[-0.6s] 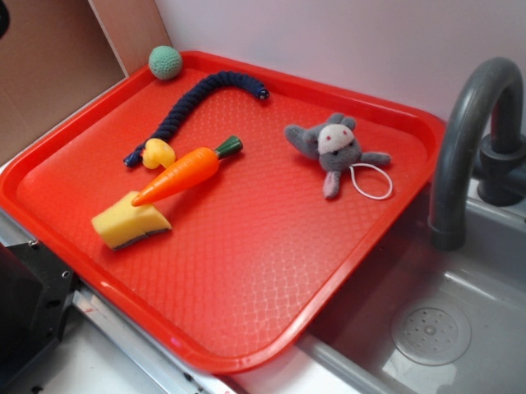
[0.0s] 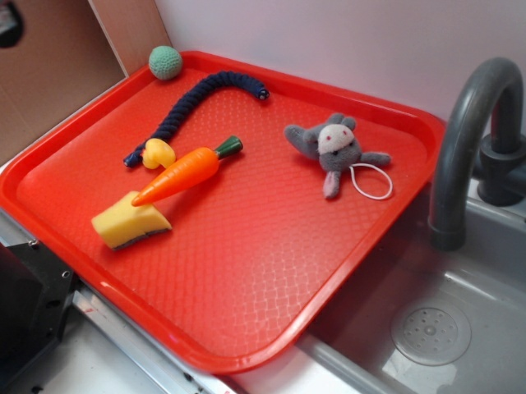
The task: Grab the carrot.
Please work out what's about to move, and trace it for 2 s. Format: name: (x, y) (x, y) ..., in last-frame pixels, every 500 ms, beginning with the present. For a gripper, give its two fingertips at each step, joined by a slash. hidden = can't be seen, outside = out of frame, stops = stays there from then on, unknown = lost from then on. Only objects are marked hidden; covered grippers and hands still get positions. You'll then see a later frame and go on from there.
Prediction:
orange toy carrot: (188, 171) (188, 171) (188, 171) (174, 150) (160, 129)
robot's right gripper: outside/(26, 36) (97, 76)/(140, 90) (168, 148)/(207, 163) (189, 176)/(219, 193) (180, 165)/(205, 181)

